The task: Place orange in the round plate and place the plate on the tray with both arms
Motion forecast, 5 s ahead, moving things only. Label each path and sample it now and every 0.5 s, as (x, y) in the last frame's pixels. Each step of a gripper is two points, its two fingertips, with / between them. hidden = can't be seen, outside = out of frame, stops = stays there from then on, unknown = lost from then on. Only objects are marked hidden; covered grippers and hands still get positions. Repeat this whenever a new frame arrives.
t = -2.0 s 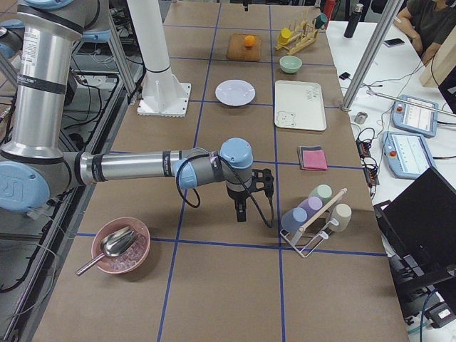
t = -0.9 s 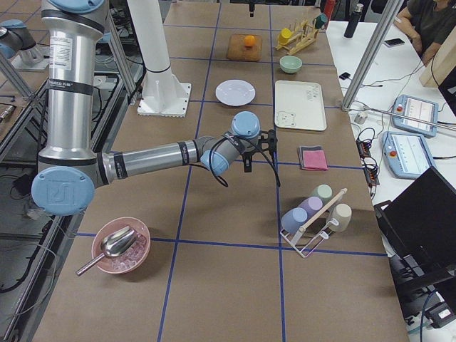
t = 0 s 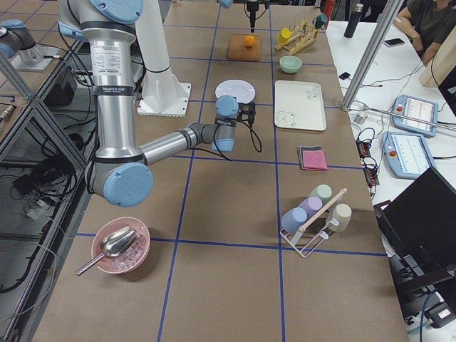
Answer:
orange: (249, 41) (249, 41) (249, 41) (249, 41) (249, 41) (251, 42) (252, 46) (245, 62) (237, 76) (237, 80) (238, 85)
robot's left gripper: (253, 27)/(253, 33) (252, 32)/(251, 38) (252, 34)/(252, 41) (253, 37)/(253, 44) (252, 40)/(252, 46) (252, 41)/(252, 46) (255, 46)/(257, 51) (249, 61)/(252, 67) (239, 75)/(242, 81) (239, 81)/(241, 88) (240, 80)/(243, 87)
robot's right gripper: (234, 107)/(233, 125) (226, 98)/(225, 116) (226, 95)/(224, 112) (225, 94)/(224, 112) (226, 94)/(224, 112) (226, 93)/(225, 111) (234, 86)/(232, 103) (241, 88)/(239, 105) (241, 94)/(239, 111) (238, 93)/(236, 109) (235, 94)/(233, 110)

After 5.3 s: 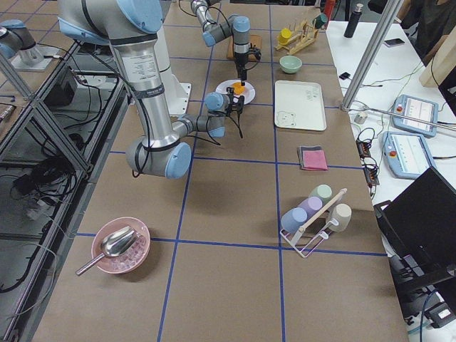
orange: (239, 88) (240, 87) (241, 85) (244, 80) (247, 75) (273, 74) (293, 80) (302, 89) (302, 95) stops
round white plate: (235, 93) (236, 91) (237, 89) (241, 84) (246, 78) (270, 77) (289, 83) (297, 91) (296, 97) stops
robot's left gripper: (240, 79)/(243, 86) (242, 75)/(245, 82) (247, 63)/(249, 69) (251, 49)/(252, 55) (255, 35)/(254, 42) (260, 28)/(257, 35) (261, 24)/(258, 32) stops
robot's right gripper: (234, 94)/(231, 110) (232, 92)/(230, 107) (233, 92)/(232, 98) (234, 92)/(234, 93) (241, 84)/(241, 85) (263, 78)/(263, 78) (282, 87)/(282, 87) (286, 91)/(286, 92) (287, 95)/(286, 96) (282, 86)/(275, 99) (267, 92)/(265, 106)

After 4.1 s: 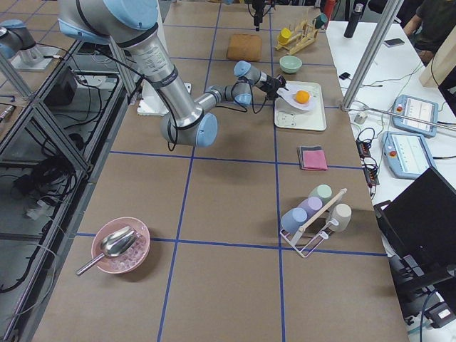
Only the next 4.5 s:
robot's left gripper: (261, 24)/(258, 32) (261, 24)/(258, 32) (262, 24)/(258, 32) (261, 24)/(258, 32) (256, 23)/(253, 31) (252, 18)/(249, 25) (253, 8)/(249, 16) (253, 6)/(249, 14) (254, 3)/(251, 11) outside/(253, 4)
robot's right gripper: (287, 92)/(284, 97) (277, 87)/(271, 101) (267, 92)/(265, 106) (276, 105)/(278, 121) (270, 143)/(274, 161) (260, 168)/(261, 188) (250, 187)/(252, 209) stops

